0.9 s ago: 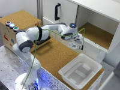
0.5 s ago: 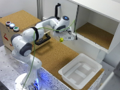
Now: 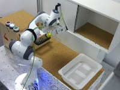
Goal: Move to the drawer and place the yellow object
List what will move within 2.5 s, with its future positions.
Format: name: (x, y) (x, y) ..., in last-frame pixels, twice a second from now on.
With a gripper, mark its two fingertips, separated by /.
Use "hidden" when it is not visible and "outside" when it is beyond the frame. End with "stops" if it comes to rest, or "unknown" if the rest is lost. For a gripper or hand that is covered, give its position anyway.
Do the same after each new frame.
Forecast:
yellow block: (49, 35) (39, 32) (35, 34) (33, 35) (33, 37) (32, 37)
gripper: (51, 32)/(48, 33) (40, 29)/(38, 30) (37, 29)/(35, 31) (34, 31)/(33, 32) (33, 34)/(31, 35) (35, 31)/(31, 34)

